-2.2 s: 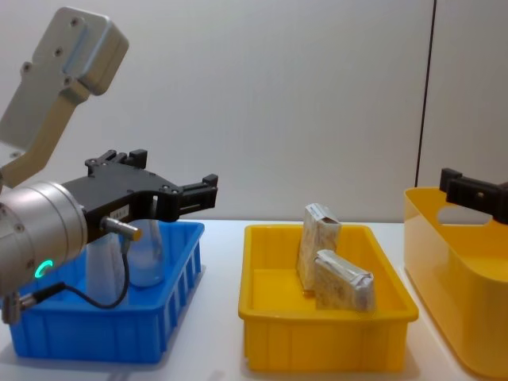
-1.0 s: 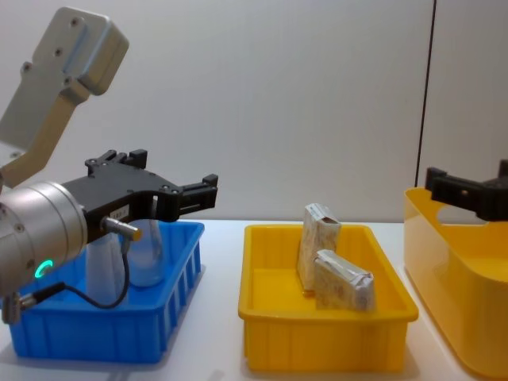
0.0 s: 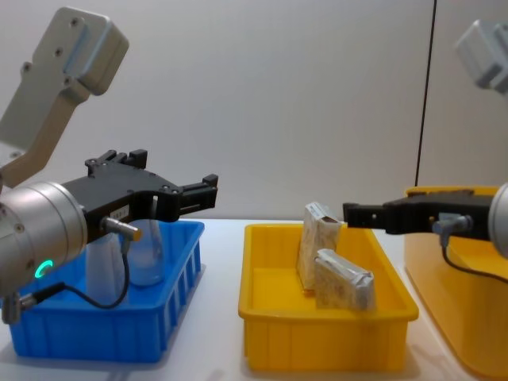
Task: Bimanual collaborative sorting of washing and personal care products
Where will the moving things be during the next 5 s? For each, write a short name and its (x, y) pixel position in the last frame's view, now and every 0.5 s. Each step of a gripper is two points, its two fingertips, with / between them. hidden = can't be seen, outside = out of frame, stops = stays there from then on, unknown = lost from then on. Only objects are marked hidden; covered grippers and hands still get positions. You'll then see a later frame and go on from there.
white patterned tissue pack: (344, 293) (344, 293) (344, 293) (344, 292) (345, 291) (346, 287) (349, 272) (351, 238) (369, 171) (427, 123) (469, 146)
right gripper: (348, 213)/(414, 200) (331, 242)/(389, 229) (314, 271)/(365, 259) (321, 277)/(362, 266) (328, 282)/(358, 272) (335, 282)/(357, 274) (343, 264)/(367, 257) (348, 225)/(372, 219) (371, 156)/(395, 151) (431, 107)/(455, 103) (473, 119)/(491, 116)

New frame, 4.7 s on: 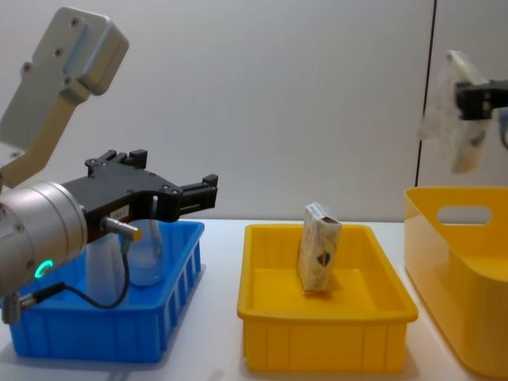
white patterned tissue pack: (456, 113) (477, 169) (498, 225) (491, 272) (484, 283) stops
left gripper: (140, 156)/(212, 182) (140, 156)/(212, 182) (140, 156)/(212, 182) (140, 156)/(212, 182) (140, 156)/(212, 182) (138, 157)/(210, 183) (102, 168)/(176, 192) (67, 185)/(141, 206) (64, 200)/(135, 221) (70, 216)/(137, 235) (78, 228)/(137, 243)
right gripper: (460, 95)/(485, 92) (482, 135)/(495, 132) (504, 175)/(506, 171) (493, 188)/(506, 181) (467, 164)/(506, 160) (444, 138)/(506, 136) (436, 129)/(506, 125) (434, 127)/(506, 121) stops

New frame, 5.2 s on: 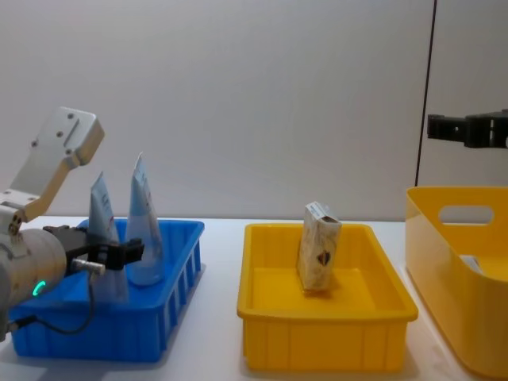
blue and white cleanser tube: (106, 249) (110, 247) (113, 232) (123, 192) (133, 144) (172, 122) (223, 110) (257, 101) (269, 98) (273, 98) (274, 98)
left gripper: (82, 233)/(136, 246) (103, 239)/(129, 245) (108, 225)/(130, 230) (116, 185)/(138, 189) (124, 141)/(149, 145) (164, 117)/(190, 121) (215, 105)/(241, 109) (252, 95)/(277, 99) (266, 93)/(291, 98) (270, 92)/(294, 97) (271, 92)/(296, 97)
right gripper: (433, 125)/(505, 119) (433, 125)/(505, 119) (433, 125)/(505, 119) (433, 125)/(505, 119) (433, 125)/(505, 119) (433, 125)/(505, 119) (433, 125)/(505, 119) (433, 125)/(505, 119) (421, 128)/(492, 119) (383, 133)/(448, 118) (341, 149)/(399, 126)

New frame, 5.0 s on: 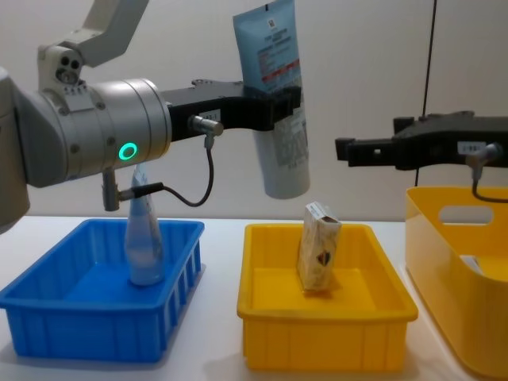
blue and white cleanser tube: (274, 98) (274, 98) (274, 98) (274, 98) (274, 98) (274, 98) (274, 96) (274, 94) (305, 88) (355, 80) (405, 71)
left gripper: (271, 92)/(296, 97) (271, 92)/(296, 97) (271, 92)/(296, 97) (271, 92)/(296, 97) (271, 92)/(296, 97) (271, 92)/(296, 97) (266, 90)/(301, 98) (262, 89)/(306, 99) (258, 87)/(310, 100) (255, 86)/(313, 101) (252, 84)/(317, 101)
right gripper: (341, 149)/(399, 126) (320, 171)/(371, 142) (303, 183)/(351, 151) (288, 188)/(333, 153) (273, 187)/(317, 151) (259, 179)/(302, 145) (256, 171)/(295, 142) (253, 162)/(288, 138) (283, 149)/(318, 130) (336, 132)/(374, 118) (389, 116)/(429, 106)

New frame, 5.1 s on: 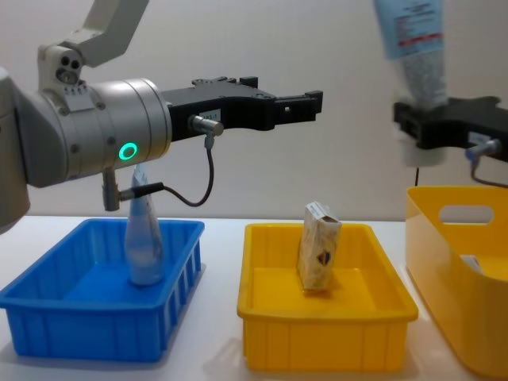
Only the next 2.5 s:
blue and white cleanser tube: (415, 70) (484, 67) (506, 87) hidden hidden hidden
right gripper: (399, 113)/(441, 104) (468, 110)/(506, 103) outside outside outside (502, 147)/(506, 143)

